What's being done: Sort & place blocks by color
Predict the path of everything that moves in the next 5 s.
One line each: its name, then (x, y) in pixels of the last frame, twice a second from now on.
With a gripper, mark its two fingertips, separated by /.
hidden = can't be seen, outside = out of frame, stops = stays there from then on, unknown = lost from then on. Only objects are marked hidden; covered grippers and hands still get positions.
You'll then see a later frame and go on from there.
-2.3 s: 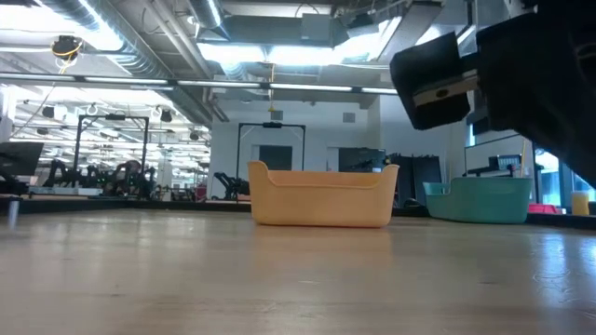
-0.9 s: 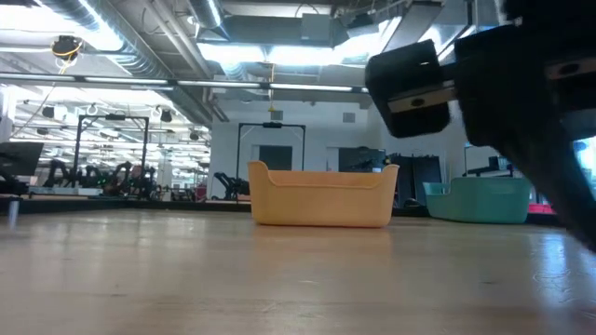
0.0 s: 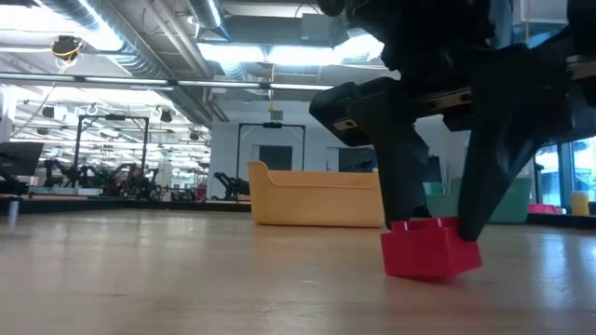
red toy block: (431, 248) (404, 244) (388, 242) (385, 247) (381, 247) (380, 226) (401, 125) (476, 61) hidden hidden hidden
robot's left gripper: outside outside outside outside outside outside outside outside outside (227, 7)/outside (241, 16)/outside
robot's right gripper: (461, 268)/(397, 259) (430, 262)/(376, 254) (412, 258)/(369, 250) (431, 271)/(364, 258) (424, 266)/(353, 252) (414, 257)/(372, 250) (413, 115)/(381, 129) (539, 44)/(503, 63) outside outside outside

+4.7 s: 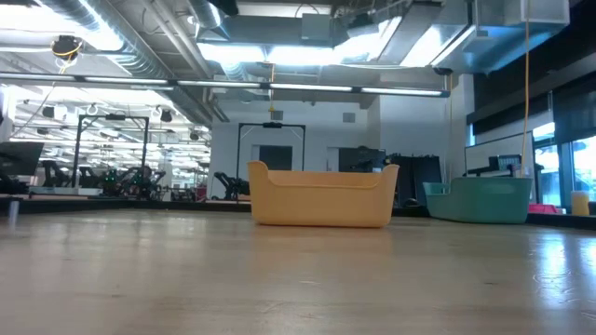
robot's left gripper: (236, 12)/outside (241, 16)/outside (241, 16)/outside (241, 16)/outside (241, 15)/outside (223, 1)/outside outside outside outside (115, 4)/outside (104, 7)/outside
robot's right gripper: outside outside outside outside outside (587, 72)/(555, 90) outside outside outside/(551, 9) outside/(544, 19) (552, 3)/(525, 39)

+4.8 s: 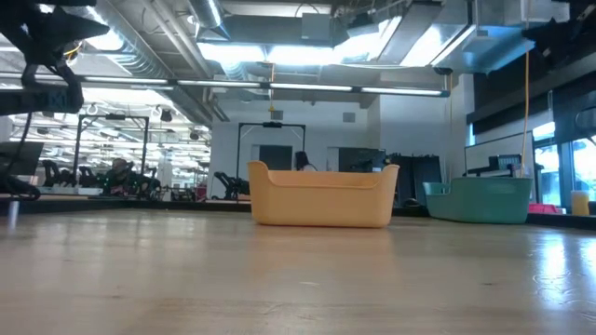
robot's left gripper: (107, 17)/outside (108, 11)/outside outside outside outside outside (180, 35)/(161, 16) (160, 53)/(140, 35) (157, 72)/(136, 58) (158, 80)/(138, 67) (155, 97)/(135, 87)
robot's right gripper: outside/(532, 26) outside/(523, 24) outside outside outside outside/(494, 23) (532, 13)/(495, 47) (527, 58)/(492, 88) (527, 56)/(488, 78) (527, 61)/(488, 78) (527, 61)/(488, 78)

